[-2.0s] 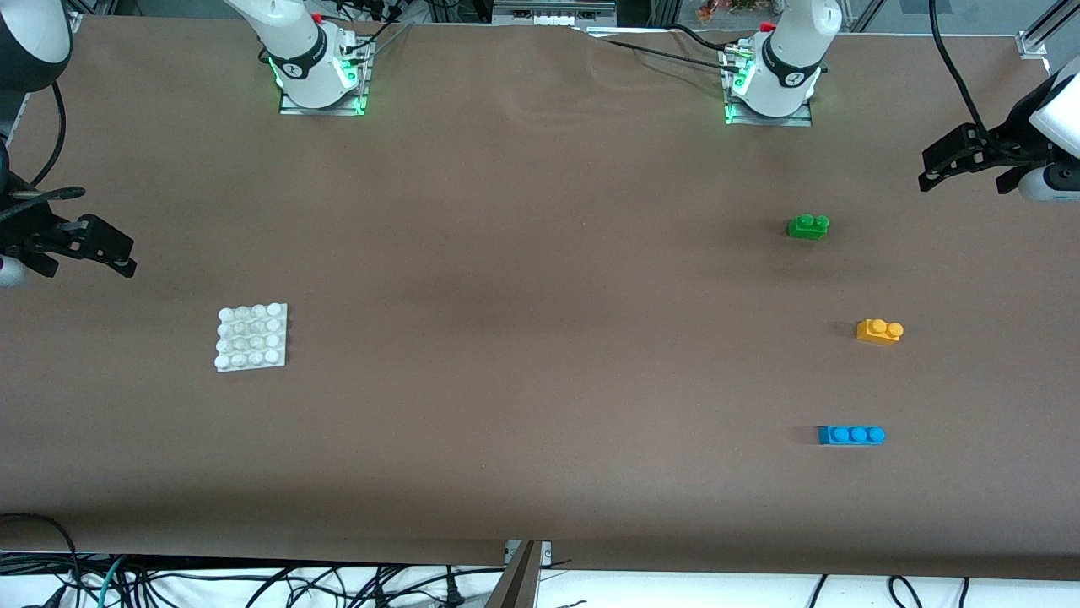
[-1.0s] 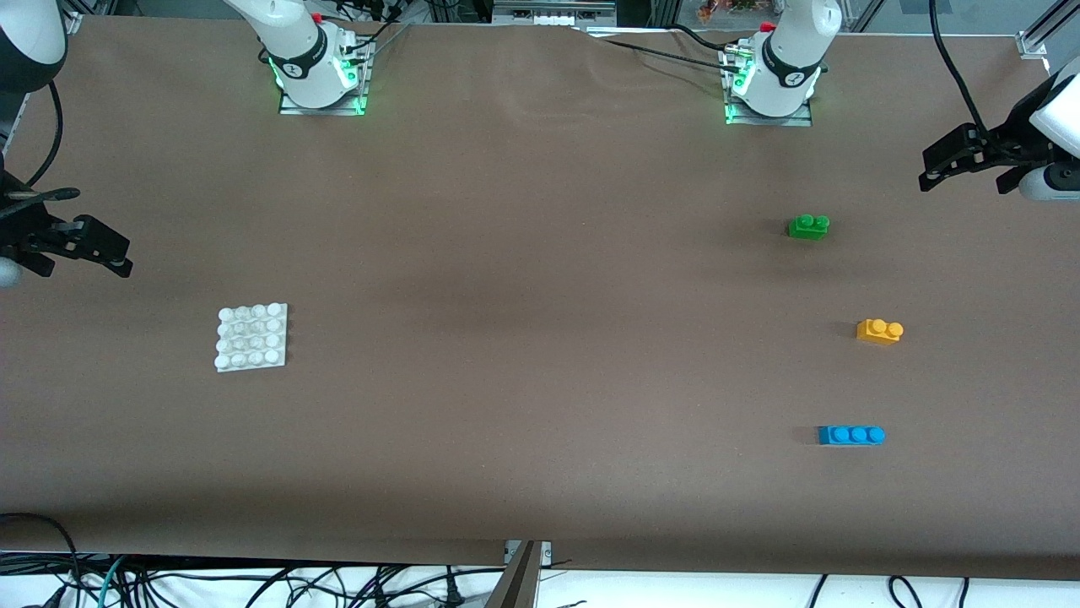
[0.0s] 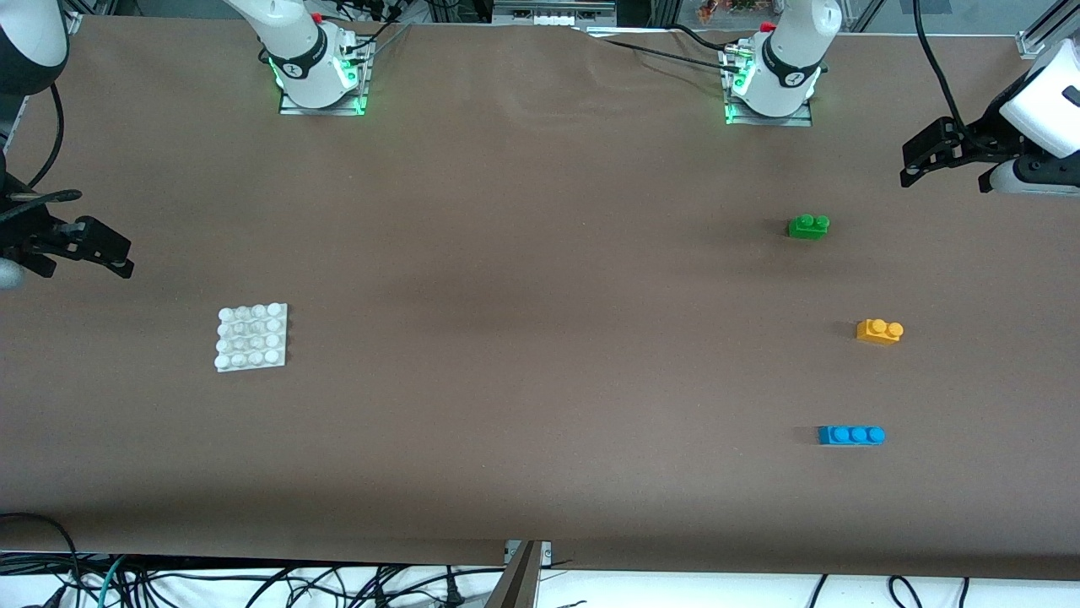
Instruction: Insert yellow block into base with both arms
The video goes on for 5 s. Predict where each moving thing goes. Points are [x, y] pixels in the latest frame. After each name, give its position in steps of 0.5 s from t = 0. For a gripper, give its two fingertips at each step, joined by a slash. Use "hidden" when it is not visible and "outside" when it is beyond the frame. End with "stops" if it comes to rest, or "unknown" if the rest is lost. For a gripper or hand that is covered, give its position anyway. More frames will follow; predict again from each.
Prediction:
robot's right gripper: [55, 270]/[126, 271] [55, 270]/[126, 271] [55, 270]/[126, 271] [55, 270]/[126, 271] [55, 270]/[126, 271] [60, 273]/[130, 274] [119, 315]/[177, 317] [172, 344]/[221, 345] [193, 342]/[240, 339] [205, 343]/[251, 339] [213, 342]/[258, 337]

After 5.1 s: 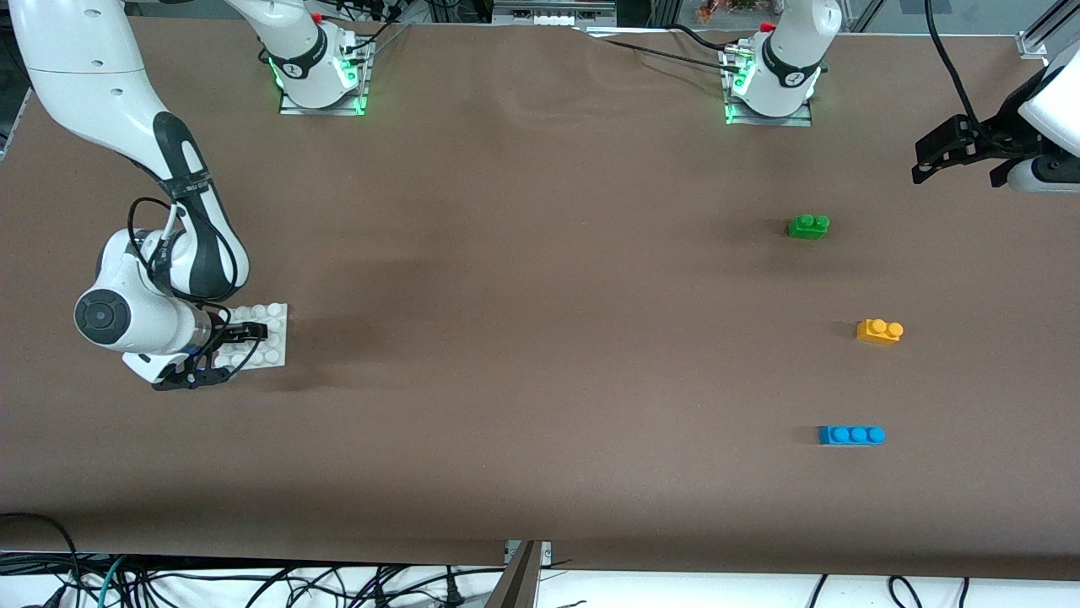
white studded base: [251, 336] [260, 339] [268, 342] [314, 343] [373, 338] [428, 329] [482, 316] [532, 302] [560, 293] [569, 289] [579, 285]
robot's right gripper: [214, 341]/[259, 336] [216, 339]/[261, 334] [226, 343]/[271, 339] [280, 345]/[325, 343] [338, 338]/[382, 336] [397, 328]/[441, 328] [453, 315]/[496, 314] [505, 301]/[547, 301] [539, 286]/[581, 285] [548, 287]/[590, 285] [560, 282]/[605, 280]

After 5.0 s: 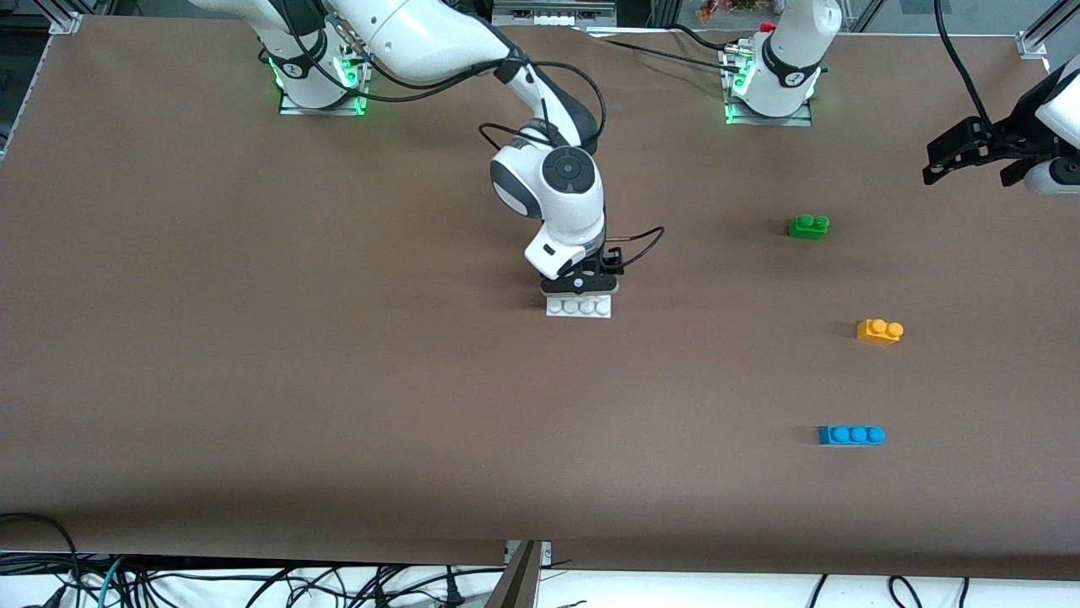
robot's left gripper: [928, 177]/[1000, 178] [928, 178]/[1000, 179] [925, 181]/[997, 182] [927, 185]/[998, 186] [895, 228]/[958, 228] [915, 204]/[982, 203] [927, 198]/[994, 196] [927, 197]/[994, 195] [926, 207]/[991, 203] [899, 293]/[951, 291] [877, 313]/[924, 317]
robot's right gripper: [560, 282]/[605, 280] [507, 303]/[558, 294] [341, 367]/[400, 362] [182, 331]/[244, 333] [50, 262]/[115, 275] [15, 237]/[85, 242] [23, 233]/[92, 237] stops

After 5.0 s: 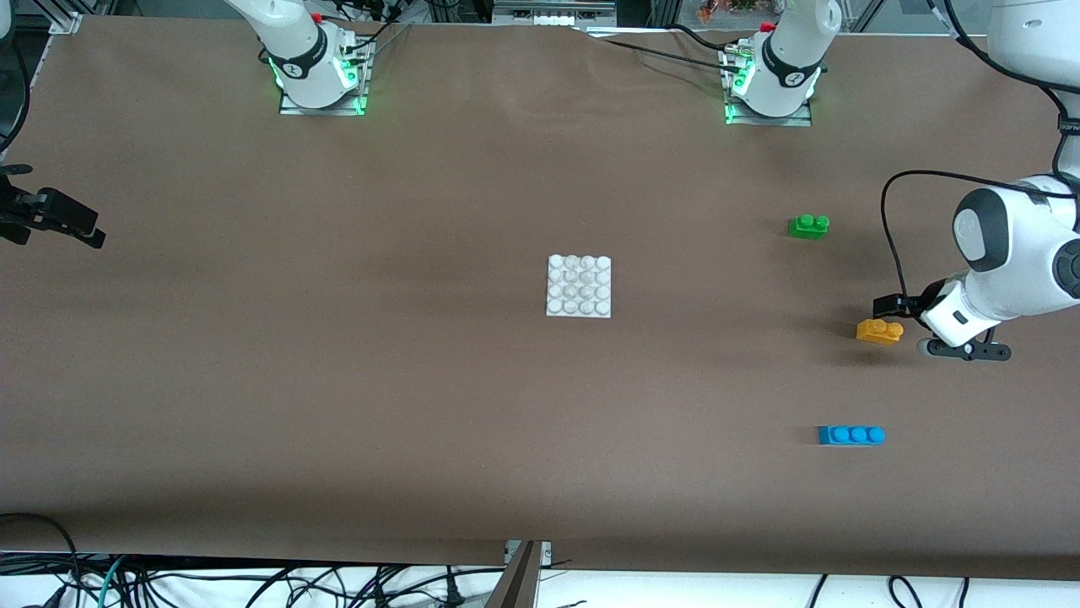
yellow block: [879, 331] [879, 331] [879, 331] [879, 331] [880, 332] [870, 328] [782, 318] [654, 297] [595, 289] hidden hidden
robot's left gripper: [877, 313]/[924, 317] [867, 323]/[912, 327] [863, 324]/[908, 328] [862, 324]/[906, 328] [871, 326]/[901, 329] [877, 320]/[908, 323] [785, 311]/[817, 314] [641, 287]/[671, 287] [570, 278]/[600, 278] [559, 278]/[588, 278] [563, 268]/[593, 269]

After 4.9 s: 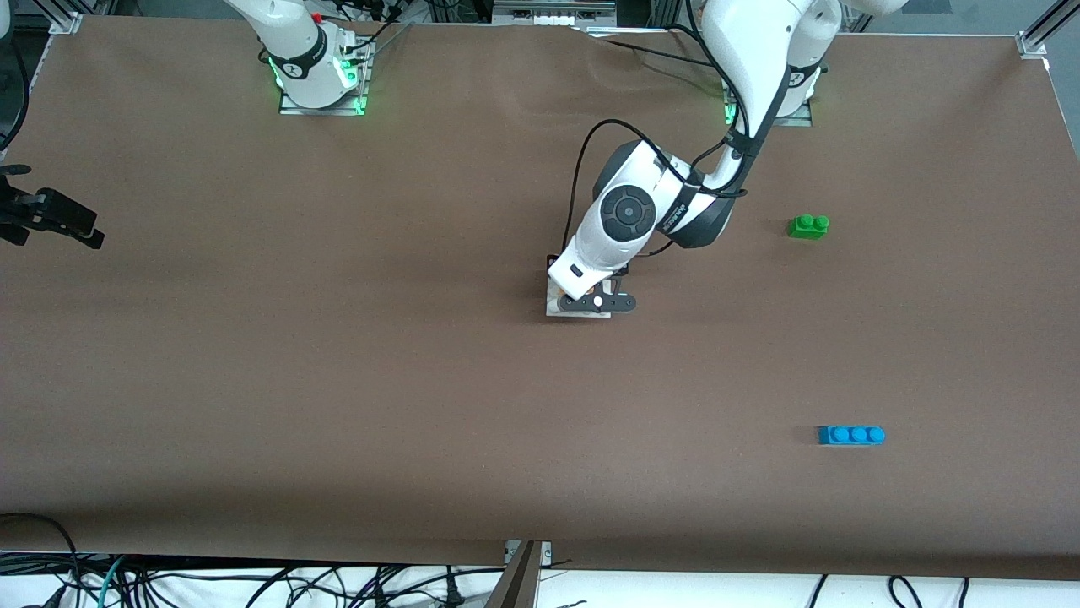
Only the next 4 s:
robot's left gripper: [562, 275]/[592, 275] [564, 259]/[594, 260] [571, 260]/[600, 262] [570, 260]/[599, 261] [566, 260]/[596, 261] [565, 267]/[594, 267] [563, 269]/[594, 269] [567, 266]/[615, 264] [706, 241]/[763, 236]

